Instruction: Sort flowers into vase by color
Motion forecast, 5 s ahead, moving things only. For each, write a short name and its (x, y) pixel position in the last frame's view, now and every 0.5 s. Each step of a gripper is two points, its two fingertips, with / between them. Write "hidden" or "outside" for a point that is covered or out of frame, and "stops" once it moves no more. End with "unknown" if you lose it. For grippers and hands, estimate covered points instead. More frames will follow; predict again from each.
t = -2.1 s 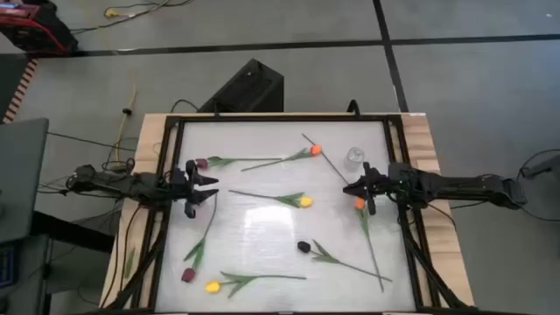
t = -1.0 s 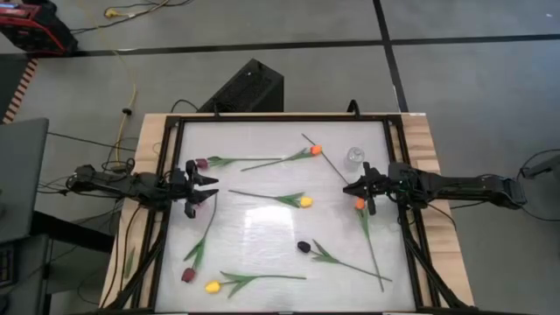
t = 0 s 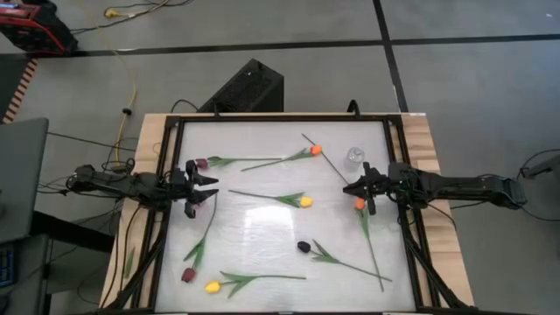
black tulip without leaves: (333, 166) (333, 166) (333, 166) (333, 166) (333, 166) (333, 166) (333, 166) (332, 165) (331, 157) (330, 150) (317, 134)
robot's left gripper: (218, 182)/(218, 190) (218, 182)/(218, 190) (218, 180)/(217, 187) (210, 159)/(211, 164) (235, 171)/(236, 179) (260, 177)/(262, 186) stops
robot's right gripper: (343, 192)/(343, 190) (343, 192)/(343, 190) (343, 192)/(343, 190) (341, 184)/(341, 182) (348, 167)/(348, 164) (340, 170)/(341, 167) (323, 169)/(326, 163) (327, 165)/(331, 161) (332, 166)/(335, 162) (328, 158)/(328, 158) (304, 128)/(304, 128)

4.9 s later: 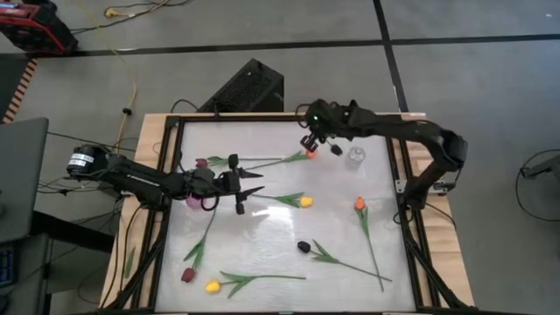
black tulip without leaves: (321, 134) (287, 132) (259, 145) (235, 145) (211, 143) (200, 149) (196, 163) (194, 167) (192, 183) (190, 194) (188, 196)
purple glass vase: (193, 197) (193, 197) (193, 197) (193, 197) (193, 197) (190, 203) (192, 216) (193, 216) (194, 220) stops
robot's left gripper: (264, 176)/(265, 186) (248, 156)/(252, 164) (222, 145)/(227, 152) (184, 119)/(191, 123) (173, 117)/(181, 120) stops
robot's right gripper: (309, 128)/(309, 128) (288, 131)/(288, 131) (259, 143)/(259, 143) (221, 141)/(221, 141) (202, 139)/(202, 139) (198, 153)/(198, 153) (195, 166)/(195, 167) (192, 169)/(192, 169) (191, 188)/(190, 189) (192, 183)/(190, 188) (225, 187)/(217, 182)

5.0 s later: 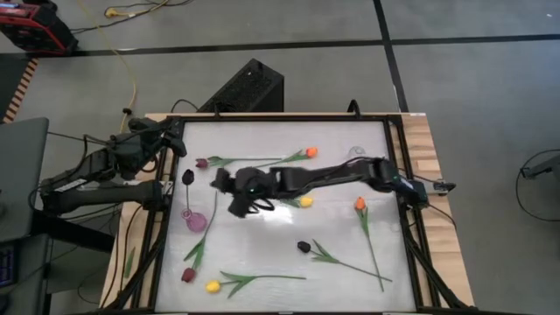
black tulip with leaves: (337, 261) (337, 261) (337, 261) (337, 261) (337, 261) (337, 261) (338, 261) (333, 258) (323, 249) (300, 248) (278, 237)
robot's left gripper: (174, 118)/(182, 122) (174, 120)/(182, 124) (177, 125)/(184, 130) (179, 126)/(186, 131) (183, 131)/(189, 137) (175, 128)/(181, 134) (175, 131)/(182, 138) (184, 137)/(191, 144) (179, 135)/(186, 141) (164, 122)/(172, 129) (175, 119)/(182, 126)
robot's right gripper: (220, 186)/(213, 182) (301, 184)/(298, 178) (332, 215)/(332, 212) (348, 241)/(348, 238) (347, 258)/(350, 249) (347, 263)/(350, 251) (346, 268)/(350, 255) (346, 268)/(350, 257) (340, 259)/(340, 259) (307, 242)/(307, 242) (261, 245)/(261, 245)

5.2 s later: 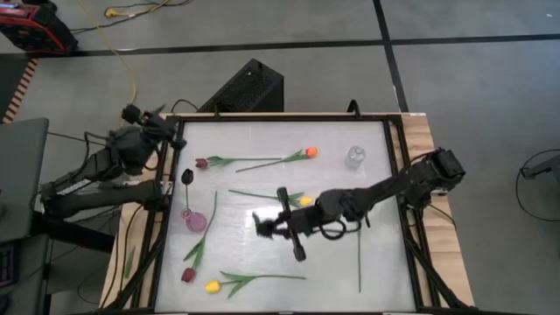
black tulip with leaves: (272, 228) (247, 236) (219, 235) (193, 215) (185, 208) (188, 207) (192, 206) stops
robot's left gripper: (166, 105)/(174, 111) (156, 96)/(165, 101) (157, 93)/(166, 98) (152, 98)/(162, 102) (154, 101)/(163, 106) (158, 102)/(168, 107) (151, 103)/(161, 107) (147, 104)/(157, 108) (177, 101)/(185, 107) (220, 103)/(225, 110) (240, 142)/(241, 149)
robot's right gripper: (257, 234)/(257, 234) (237, 242)/(237, 241) (206, 237)/(206, 237) (182, 215)/(182, 215) (182, 208)/(182, 207) (187, 209)/(187, 206) (195, 211)/(195, 205) (246, 205)/(244, 191) (289, 192)/(289, 180) (291, 205)/(291, 194) (293, 205)/(292, 194)

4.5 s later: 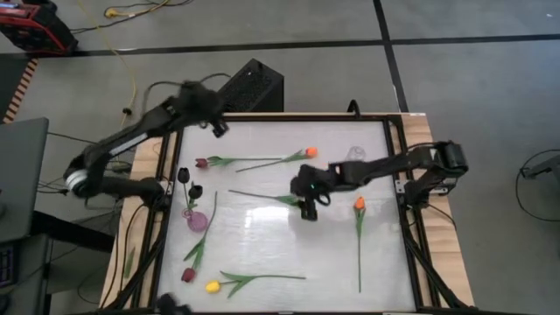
dark red tulip: (232, 161) (232, 160) (231, 160) (232, 156) (233, 138) (215, 118) (195, 126) (201, 114) (226, 106) (240, 112) (240, 147)
robot's left gripper: (220, 103)/(225, 110) (240, 142)/(241, 149) (238, 153)/(238, 160) (230, 161)/(230, 161) (241, 134)/(241, 135) (214, 113)/(214, 113) (195, 123)/(195, 123) (203, 122)/(203, 122) (231, 95)/(231, 95) (234, 115)/(234, 115) (242, 147)/(242, 147)
robot's right gripper: (291, 205)/(291, 194) (293, 205)/(292, 194) (293, 194)/(293, 183) (294, 192)/(294, 180) (294, 192)/(293, 180) (287, 195)/(286, 183) (281, 202)/(279, 189) (275, 191)/(274, 178) (273, 157)/(271, 150) (283, 140)/(282, 131) (283, 152)/(282, 140)

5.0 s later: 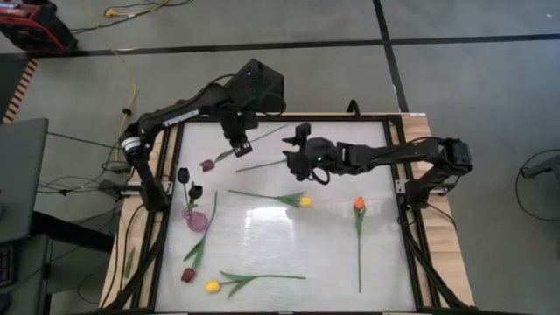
dark red tulip: (240, 147) (242, 153) (244, 157) (248, 163) (254, 179) (276, 155) (281, 145) stops
robot's left gripper: (242, 147)/(242, 147) (244, 156)/(244, 156) (245, 157)/(245, 157) (248, 158)/(248, 158) (253, 153)/(252, 160) (267, 151)/(264, 157) (288, 150)/(287, 157) (284, 148)/(283, 152) (284, 153)/(284, 154) (286, 149)/(285, 157) (285, 151)/(285, 151)
robot's right gripper: (283, 152)/(282, 140) (265, 154)/(265, 144) (265, 153)/(264, 145) (265, 150)/(265, 148) (276, 174)/(276, 173) (284, 169)/(284, 168) (282, 159)/(282, 158) stops

